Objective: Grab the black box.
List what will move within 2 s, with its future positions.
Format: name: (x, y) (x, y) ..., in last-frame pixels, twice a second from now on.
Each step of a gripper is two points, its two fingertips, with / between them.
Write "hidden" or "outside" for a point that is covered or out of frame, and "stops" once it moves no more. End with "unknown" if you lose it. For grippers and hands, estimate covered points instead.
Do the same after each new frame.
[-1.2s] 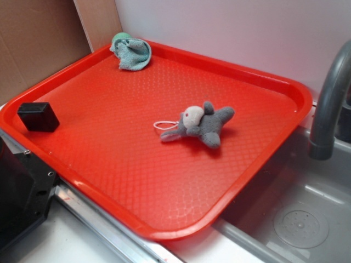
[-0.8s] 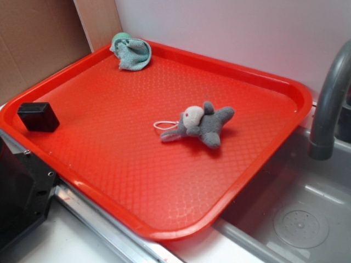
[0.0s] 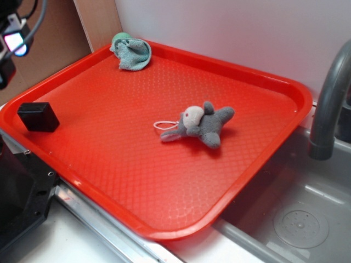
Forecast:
black box: (38, 117) (38, 117) (38, 117) (40, 115) (39, 104)
robot's right gripper: (27, 51)/(14, 76) (37, 70)/(19, 100) (60, 105)/(42, 130) (59, 115)/(47, 133) (58, 106)/(49, 121)

